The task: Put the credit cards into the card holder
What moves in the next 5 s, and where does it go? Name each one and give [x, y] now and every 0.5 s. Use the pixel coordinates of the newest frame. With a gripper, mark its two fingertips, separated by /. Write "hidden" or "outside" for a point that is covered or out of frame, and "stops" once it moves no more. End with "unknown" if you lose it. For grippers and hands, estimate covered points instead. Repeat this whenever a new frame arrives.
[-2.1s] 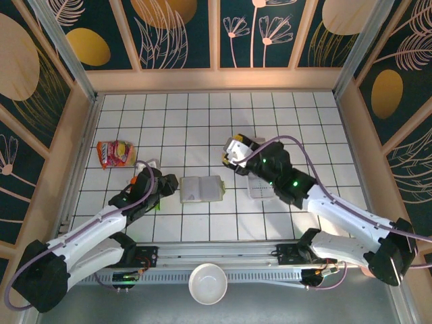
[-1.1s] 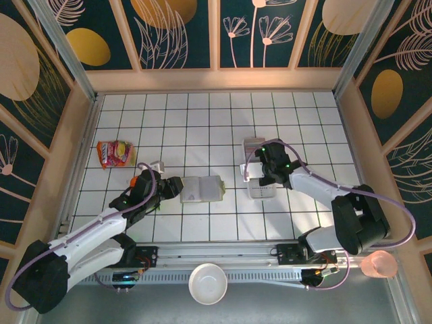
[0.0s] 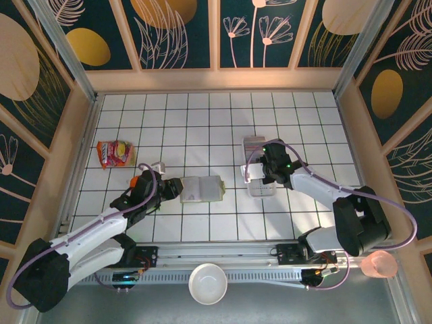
light grey credit card: hidden hidden hidden [253, 132] [226, 157] [212, 168] [206, 174] [205, 178] [203, 182] [200, 184] [207, 178]
robot's left gripper: [173, 185]/[180, 182] [173, 185]/[180, 183] [173, 185]/[180, 183] [172, 181]/[177, 179] [177, 183]/[182, 181] [181, 184]/[184, 182] [182, 182]/[184, 182] [182, 186]/[182, 186] stops
robot's right gripper: [260, 169]/[259, 164] [261, 169]/[261, 167] [260, 163]/[260, 162] [257, 137]/[257, 137] [228, 161]/[228, 161] [212, 175]/[212, 175] [209, 176]/[210, 176] [209, 182]/[209, 182] [206, 183]/[206, 183] [204, 185]/[204, 185] [210, 179]/[210, 179]

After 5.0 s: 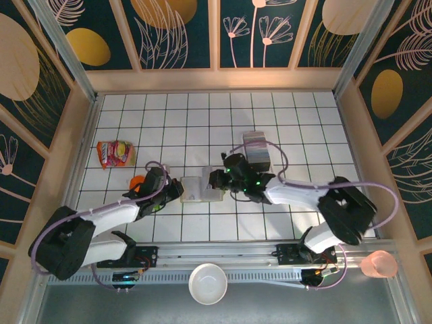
light grey credit card: [207, 178] hidden hidden hidden [259, 171] [259, 178] stops
robot's right gripper: [211, 178]/[211, 178] [250, 155]/[250, 155] [264, 170]/[264, 170] [262, 169]/[262, 169] [262, 166]/[263, 156] [262, 176]/[262, 155] [261, 176]/[260, 153] [259, 175]/[258, 152] [258, 170]/[256, 150] [259, 167]/[257, 152] [259, 165]/[258, 156]

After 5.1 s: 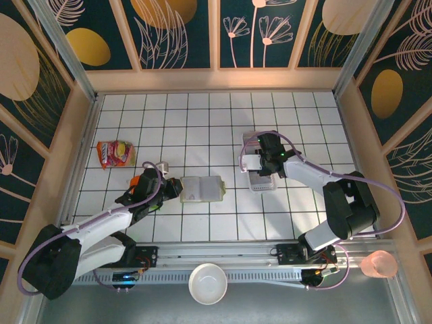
black credit card: hidden hidden hidden hidden hidden [249, 157] [255, 160] [263, 164] [270, 168] [271, 173] [273, 178]
robot's right gripper: [259, 166]/[259, 156] [259, 168]/[257, 154] [259, 162]/[258, 154] [260, 161]/[260, 159] [261, 166]/[261, 166] [258, 162]/[258, 162] [252, 155]/[252, 155] [273, 160]/[273, 160] [274, 167]/[274, 167] [273, 173]/[273, 173] [272, 175]/[277, 175]

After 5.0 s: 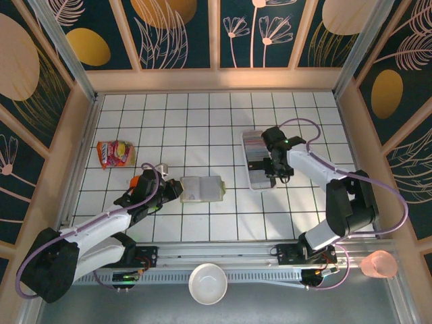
black credit card: [273, 178] [273, 180] [273, 179] [274, 178] [265, 179] [262, 180] stops
robot's right gripper: [272, 175]/[277, 175] [269, 178]/[281, 177] [272, 174]/[278, 173] [273, 173]/[277, 173] [273, 172]/[278, 171] [265, 169]/[280, 167] [259, 169]/[269, 149] [262, 172]/[263, 151] [259, 165]/[259, 148] [258, 163]/[258, 154] [259, 161]/[259, 155]

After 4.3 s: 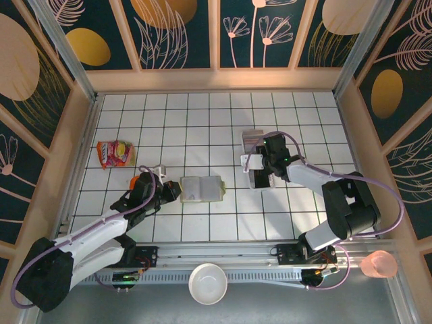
black credit card: hidden hidden hidden hidden hidden hidden hidden [210, 186] [205, 185] [201, 185] [199, 186]
robot's right gripper: [259, 164]/[258, 152] [259, 162]/[258, 156] [260, 159]/[259, 156] [261, 159]/[261, 159] [259, 160]/[259, 159] [243, 155]/[243, 155] [223, 173]/[223, 173] [214, 185]/[214, 185] [210, 185]/[210, 185] [206, 185]/[206, 185] [205, 185]/[205, 185]

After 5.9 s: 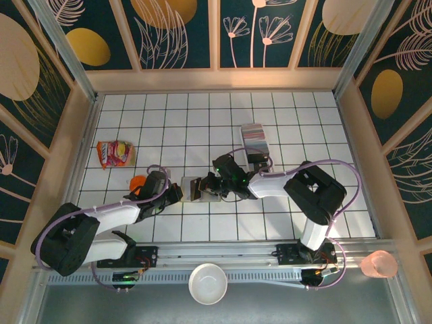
robot's left gripper: [180, 192]/[180, 192] [180, 192]/[180, 192] [180, 192]/[180, 192] [180, 193]/[180, 193] [179, 193]/[179, 193] [179, 194]/[179, 194] [179, 194]/[179, 194] [179, 193]/[179, 193] [179, 194]/[179, 194] [174, 192]/[174, 192] [165, 189]/[165, 189]
robot's right gripper: [200, 188]/[200, 188] [202, 187]/[202, 187] [200, 187]/[200, 187] [196, 188]/[196, 188] [192, 187]/[195, 189] [198, 185]/[210, 188] [202, 188]/[213, 190] [196, 187]/[208, 189] [186, 183]/[198, 186] [180, 182]/[190, 186] [164, 171]/[174, 174]

